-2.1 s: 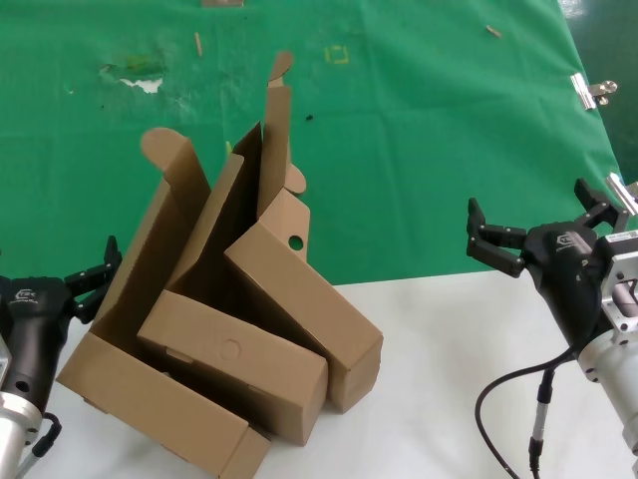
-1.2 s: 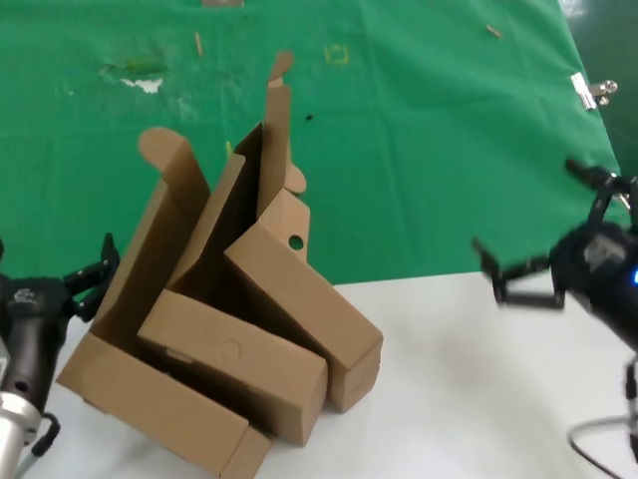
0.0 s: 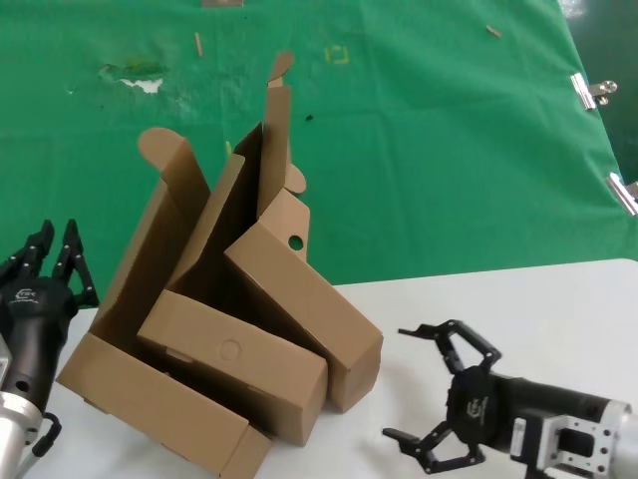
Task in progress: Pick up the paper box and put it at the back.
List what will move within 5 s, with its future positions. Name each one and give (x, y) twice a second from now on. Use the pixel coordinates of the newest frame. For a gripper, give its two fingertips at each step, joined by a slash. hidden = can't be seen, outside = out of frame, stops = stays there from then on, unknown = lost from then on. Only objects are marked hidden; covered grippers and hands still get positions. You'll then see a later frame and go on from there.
open brown cardboard box: (298, 262) (298, 261) (319, 243) (415, 164) (492, 117) (522, 113) (485, 138) (448, 150) (435, 157) (424, 170) (424, 170)
robot's right gripper: (392, 435)/(407, 336) (365, 415)/(374, 351) (363, 390)/(367, 367) (385, 327)/(387, 319) (446, 262)/(447, 257) (545, 256)/(547, 251) (507, 270)/(508, 265) (473, 272)/(473, 267) (456, 270)/(456, 261) (431, 265)/(435, 234) (463, 223)/(495, 150)

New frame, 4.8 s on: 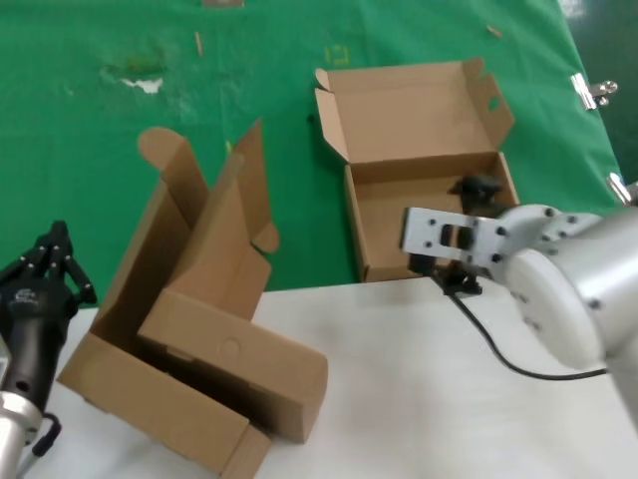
robot's left gripper: (51, 228)/(58, 228) (51, 228)/(58, 228) (48, 228)/(61, 228) (31, 231)/(76, 230) (11, 236)/(92, 235) outside/(105, 241) stops
robot's right gripper: (444, 257)/(455, 200) (472, 143)/(549, 58) (448, 135)/(544, 41) (407, 146)/(505, 55) (400, 149)/(503, 73) (422, 158)/(530, 104) (462, 186)/(569, 158) (479, 203)/(585, 184) stops

